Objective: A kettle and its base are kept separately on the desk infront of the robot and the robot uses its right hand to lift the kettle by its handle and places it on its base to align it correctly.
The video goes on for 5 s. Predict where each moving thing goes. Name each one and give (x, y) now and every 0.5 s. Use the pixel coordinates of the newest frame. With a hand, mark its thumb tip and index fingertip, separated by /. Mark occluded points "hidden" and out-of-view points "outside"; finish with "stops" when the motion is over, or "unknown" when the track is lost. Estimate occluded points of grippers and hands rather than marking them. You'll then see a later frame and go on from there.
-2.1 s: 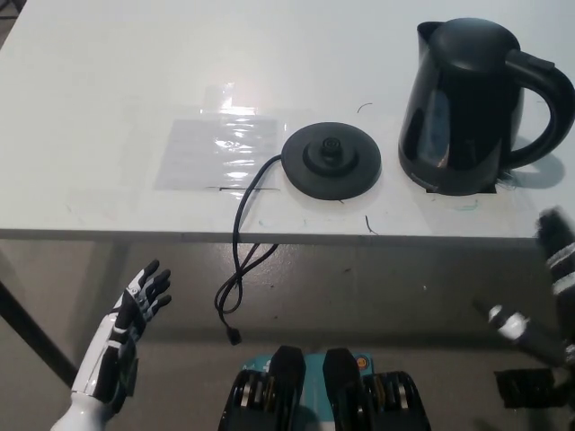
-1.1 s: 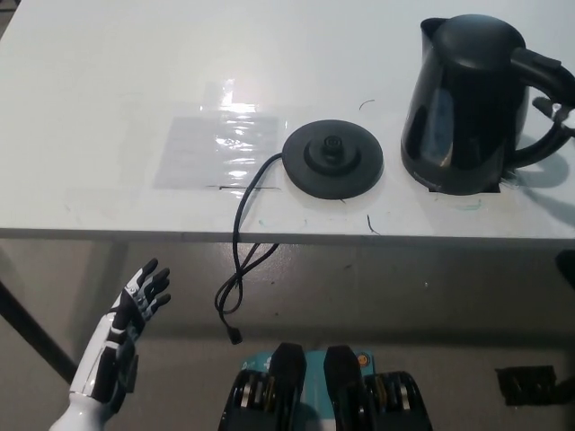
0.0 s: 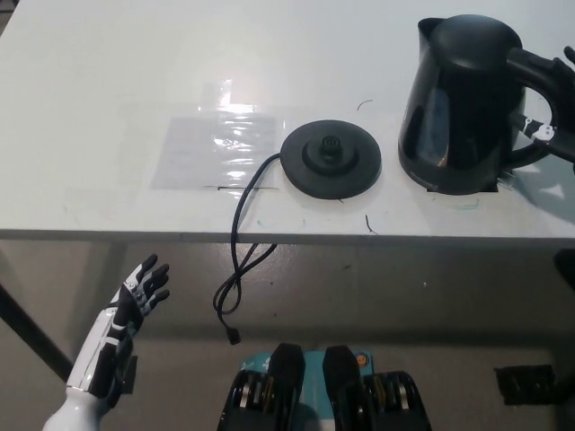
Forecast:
black electric kettle: (473, 108) (473, 111) (474, 113) (480, 94) (467, 74) (412, 73) (371, 75) (367, 74) (355, 75) (341, 72) (339, 75)
right robot hand: (513, 118)/(567, 49) (540, 106)/(552, 57) (546, 101)/(550, 57) (555, 88)/(560, 42) (544, 77)/(556, 23) (487, 73)/(503, 18) (444, 63)/(454, 15) (437, 62)/(449, 15) (425, 62)/(437, 16) (410, 59)/(423, 11) (408, 61)/(422, 14)

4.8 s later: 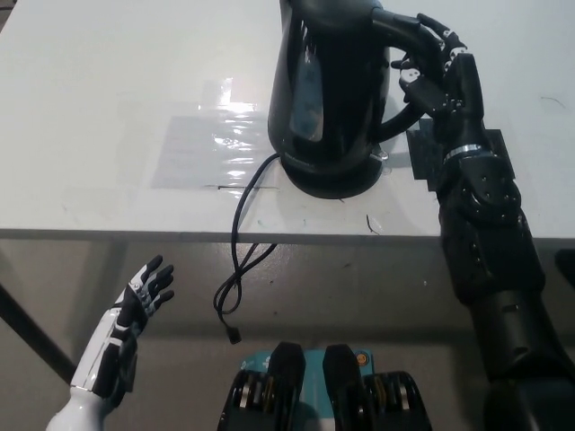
black electric kettle: (338, 76) (340, 72) (353, 67) (353, 74) (346, 85) (346, 85) (338, 100) (334, 100) (332, 101) (336, 101) (341, 102)
left robot hand: (128, 288)/(160, 258) (128, 285)/(160, 255) (128, 284)/(160, 253) (128, 283)/(160, 253) (128, 282)/(160, 252) (128, 280)/(160, 251) (128, 277)/(159, 247) (127, 273)/(159, 243) stops
right robot hand: (406, 63)/(420, 16) (410, 59)/(425, 11) (423, 56)/(437, 6) (423, 61)/(437, 13) (415, 74)/(428, 24) (414, 74)/(427, 25) (397, 79)/(404, 30) (382, 94)/(409, 25) (379, 101)/(404, 24) (386, 83)/(420, 6) (440, 55)/(482, 0)

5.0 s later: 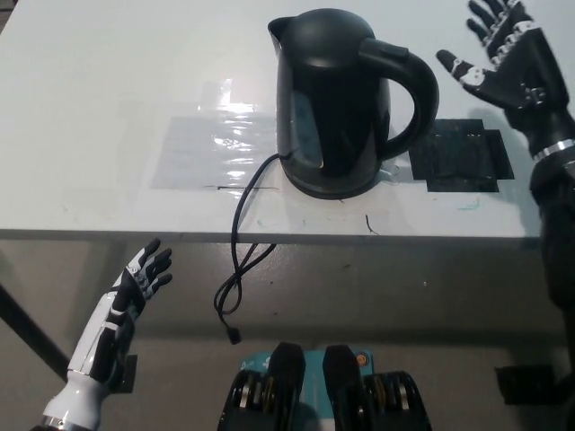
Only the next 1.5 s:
right robot hand: (440, 55)/(482, 0) (486, 100)/(544, 39) (503, 281)/(565, 200) (456, 330)/(523, 225)

